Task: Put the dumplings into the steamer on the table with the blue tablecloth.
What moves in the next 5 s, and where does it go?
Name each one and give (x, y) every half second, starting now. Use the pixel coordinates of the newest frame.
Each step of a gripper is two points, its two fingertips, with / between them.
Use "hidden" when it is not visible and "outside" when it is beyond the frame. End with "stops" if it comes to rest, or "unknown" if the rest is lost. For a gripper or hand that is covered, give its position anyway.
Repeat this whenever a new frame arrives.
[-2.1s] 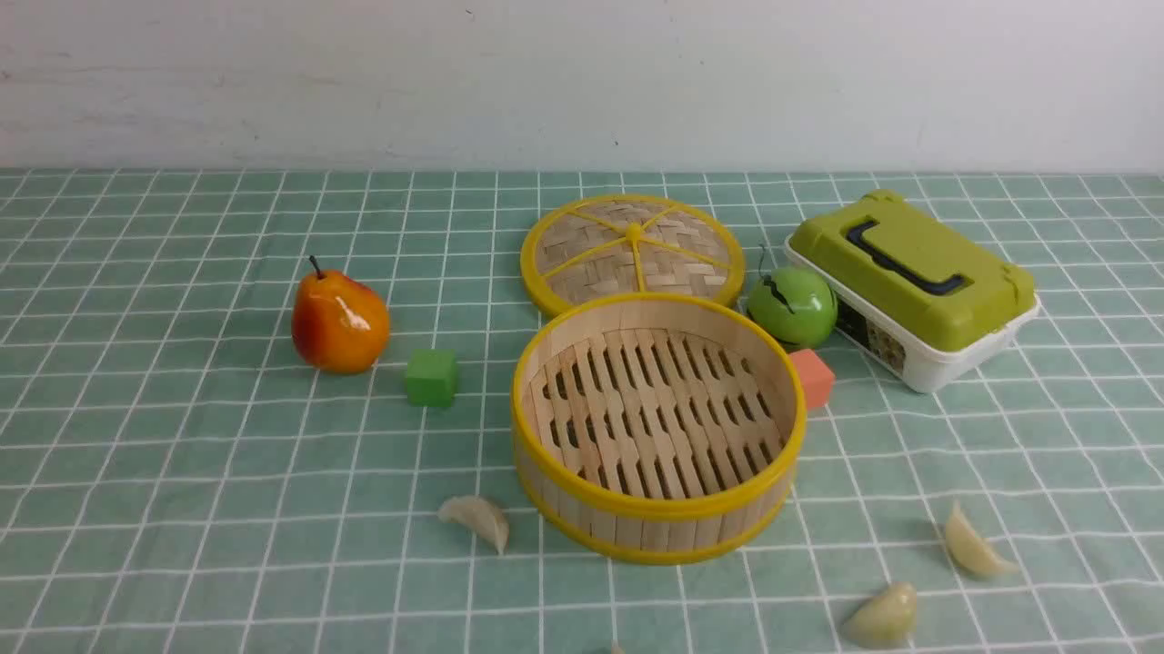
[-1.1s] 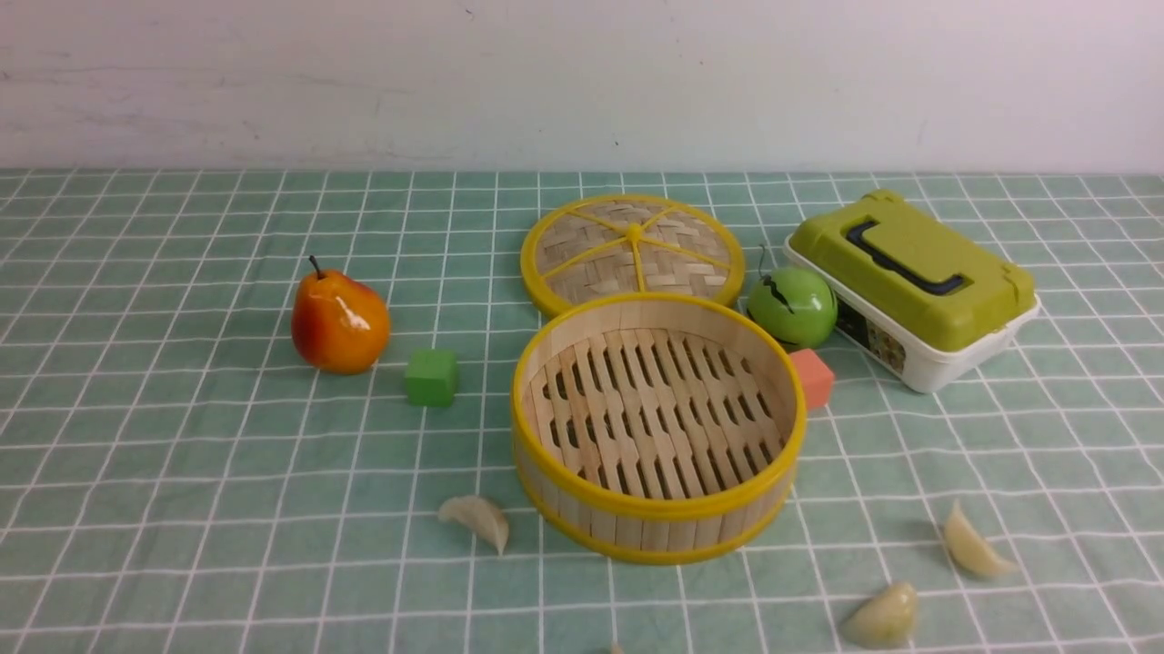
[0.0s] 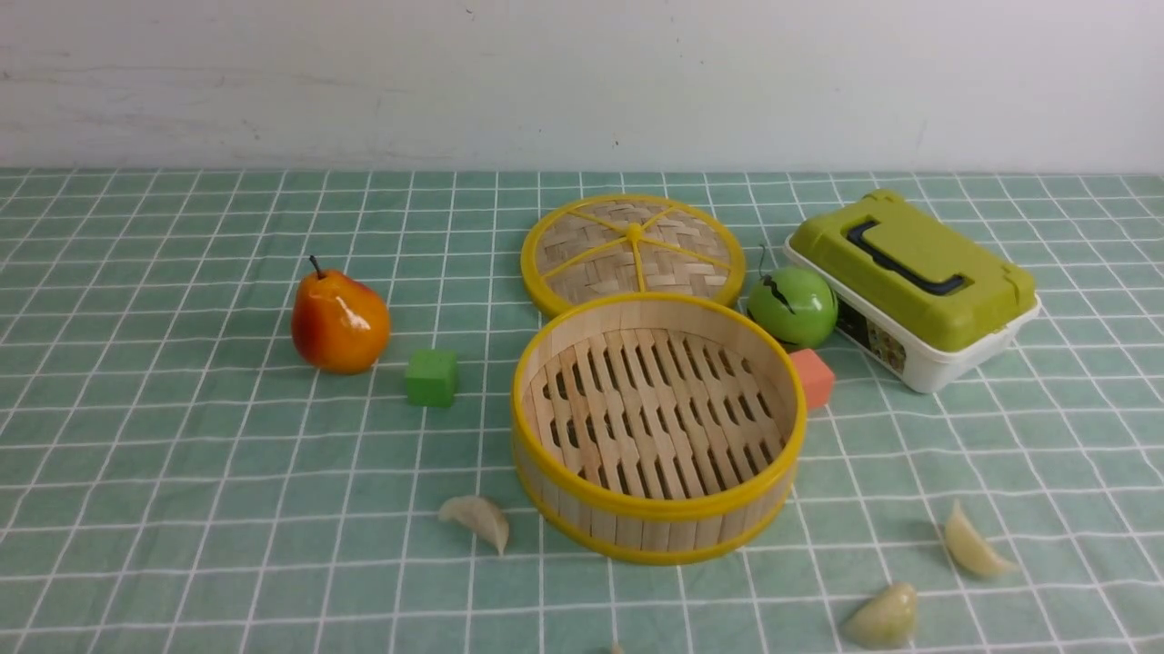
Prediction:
white dumpling: (477, 521) (477, 521) (477, 521) (477, 521) (477, 521) (477, 521) (468, 484) (442, 380) (673, 358) (662, 387) (660, 383)
robot's left gripper: outside outside/(61, 642) (48, 620)/(53, 595) (105, 595)/(105, 595) (342, 508)/(398, 518) (451, 532)/(527, 523) (487, 529)/(509, 525) (451, 358)/(478, 361) (676, 351)/(699, 355) (648, 379)/(696, 385) (680, 326)/(746, 366)
robot's right gripper: outside outside outside outside (1007, 486)/(1008, 486) (919, 562)/(920, 561) (898, 596)/(900, 593) (894, 605)/(897, 601) (958, 652)/(961, 643) outside outside

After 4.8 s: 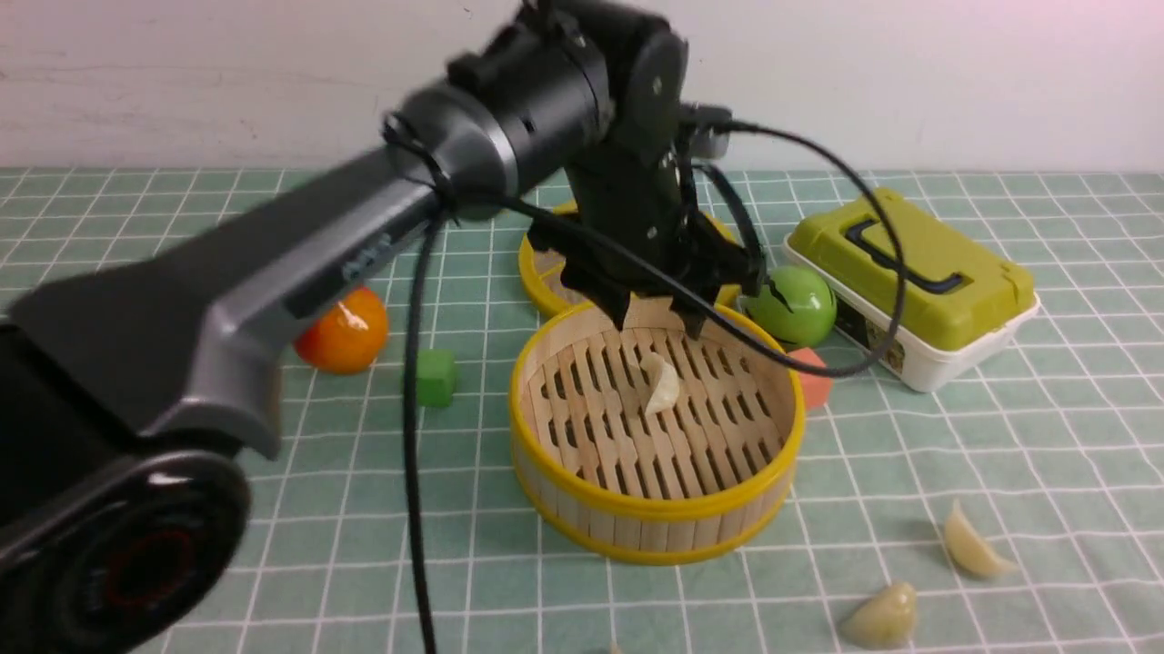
white dumpling: (615, 650) hidden hidden hidden hidden (604, 372) (599, 381) (600, 378) (600, 378) hidden hidden
pale yellow dumpling: (975, 545) (975, 545) (975, 545) (975, 545) (975, 545) (975, 545) (975, 545) (975, 545) (975, 545) (890, 520) (748, 478)
robot's left gripper: (636, 318)/(704, 334) (645, 620)/outside (650, 642)/outside outside (665, 375)/(688, 390) (602, 370)/(623, 373) (580, 353)/(627, 361) (529, 72)/(564, 76) (267, 436)/(267, 436) (150, 626)/(150, 626) (131, 621)/(131, 621)
robot's right gripper: outside outside outside outside outside outside (1142, 650)/(1162, 638) (932, 611)/(967, 594) (943, 535)/(1024, 513) (939, 522)/(967, 515) (721, 364)/(745, 356)

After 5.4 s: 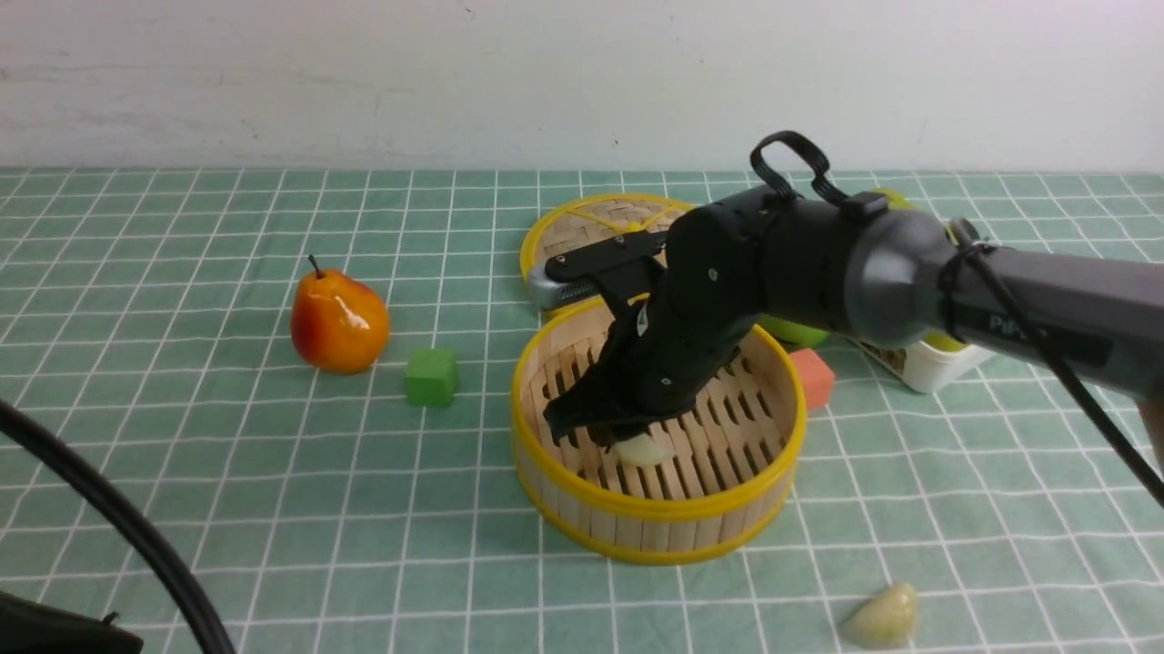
pale green dumpling: (882, 616) (882, 616) (882, 616) (884, 617) (893, 624) (900, 634) (802, 429) (737, 436) (718, 433) stops
robot's right gripper: (600, 434)/(621, 424) (706, 422)/(778, 376) (855, 570)/(943, 544) (846, 580)/(932, 581) (857, 620)/(922, 621) (873, 626)/(912, 624) (783, 417)/(818, 411) (702, 428)/(732, 422) (682, 351)/(747, 330) (874, 293)/(893, 284) (1039, 333)/(1039, 333)

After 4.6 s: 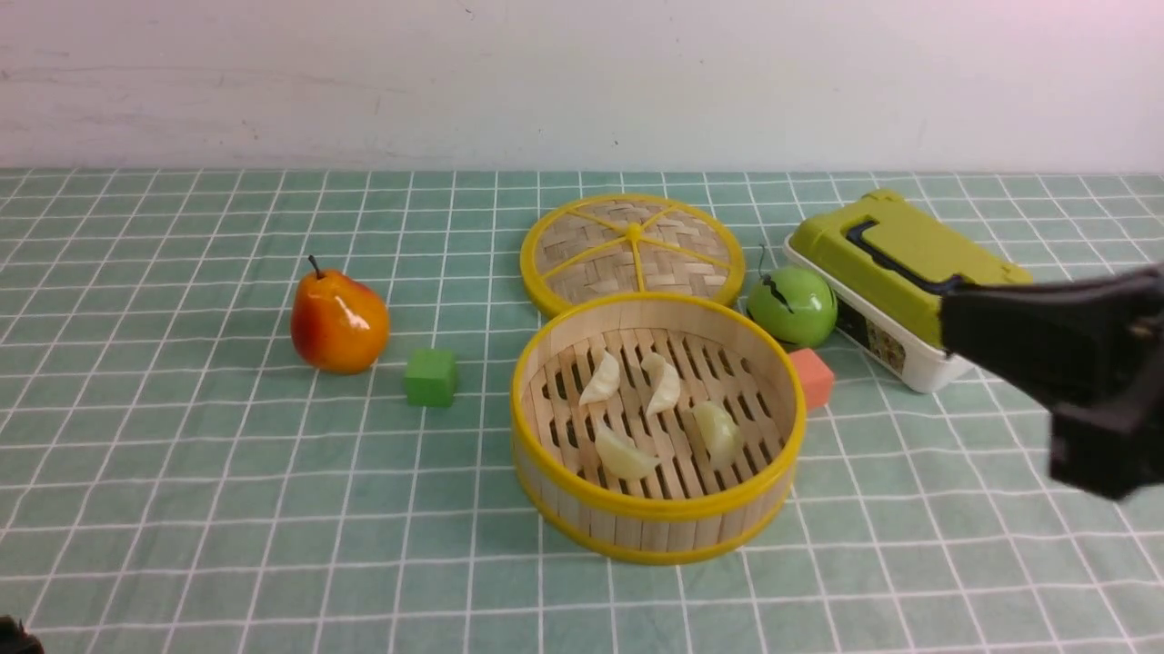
robot's left gripper: (13, 652)/outside outside outside outside outside outside outside outside outside outside outside
robot's right gripper: (943, 310)/(945, 309) (1038, 336)/(1039, 335) (1062, 326)/(1063, 325) outside outside outside outside stops

